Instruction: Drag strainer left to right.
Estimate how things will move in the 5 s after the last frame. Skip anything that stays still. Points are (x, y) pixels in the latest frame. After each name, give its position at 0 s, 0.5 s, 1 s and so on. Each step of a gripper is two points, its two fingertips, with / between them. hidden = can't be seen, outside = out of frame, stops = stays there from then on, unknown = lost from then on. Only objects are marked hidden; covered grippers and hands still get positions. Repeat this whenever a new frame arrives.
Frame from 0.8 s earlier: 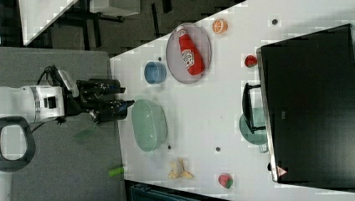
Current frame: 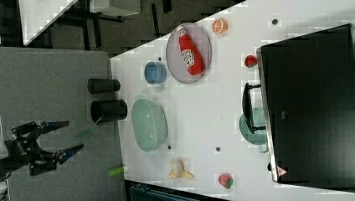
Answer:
green oval strainer: (149, 125) (149, 125) (149, 125) (149, 125) (149, 125) (154, 124) (161, 123) (168, 121) (179, 119) (192, 117) (205, 115)
black robot gripper: (69, 123)/(83, 145) (98, 126)/(107, 145) (124, 126)/(128, 144) (136, 120)/(140, 140) (148, 114)/(152, 135) (157, 111)/(161, 133) (165, 109)/(169, 133) (174, 107)/(177, 132) (187, 104)/(189, 131) (201, 102)/(203, 129) (216, 99)/(216, 128)

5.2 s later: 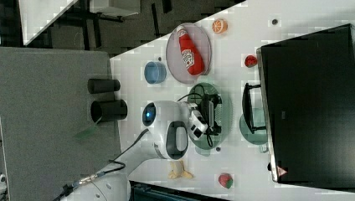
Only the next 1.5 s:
black robot gripper: (222, 100)/(221, 129) (190, 99)/(193, 127) (158, 98)/(164, 124) (135, 97)/(144, 123)

